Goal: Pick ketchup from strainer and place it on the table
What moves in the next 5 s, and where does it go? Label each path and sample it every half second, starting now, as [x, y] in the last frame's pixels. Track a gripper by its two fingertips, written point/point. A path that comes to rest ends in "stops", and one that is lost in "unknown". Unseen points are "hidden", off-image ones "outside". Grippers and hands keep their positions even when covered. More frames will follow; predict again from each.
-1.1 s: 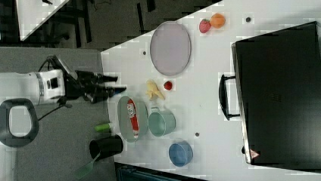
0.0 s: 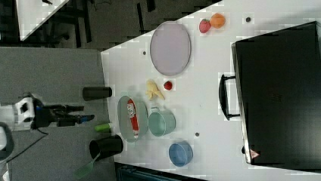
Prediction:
red ketchup bottle: [133, 118] [133, 118] [133, 118] [133, 118] [133, 118] [133, 118] [125, 119] [106, 119] [119, 103] [141, 82] [159, 88]
black robot gripper: [94, 117]/[84, 108] [102, 123]/[92, 120] [113, 126]/[104, 125] [130, 122]/[122, 122] [136, 119]/[130, 119] [136, 117]/[131, 117] [129, 117]/[125, 116] [111, 118]/[107, 118] [125, 102]/[120, 101] [147, 81]/[142, 79] [166, 87]/[160, 86]

